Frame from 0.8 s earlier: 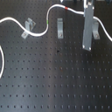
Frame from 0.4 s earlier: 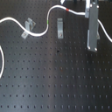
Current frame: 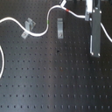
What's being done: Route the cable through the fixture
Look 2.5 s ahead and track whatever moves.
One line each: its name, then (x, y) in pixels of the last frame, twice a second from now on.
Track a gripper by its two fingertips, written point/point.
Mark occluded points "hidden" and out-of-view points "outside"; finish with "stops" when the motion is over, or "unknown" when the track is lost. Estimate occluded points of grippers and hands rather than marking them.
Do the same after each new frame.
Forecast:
robot gripper: (87, 20)/(87, 17) (86, 23)/(86, 20) (86, 24)/(86, 21) (86, 25)/(86, 22) (82, 26)/(82, 23) (78, 27)/(78, 24)

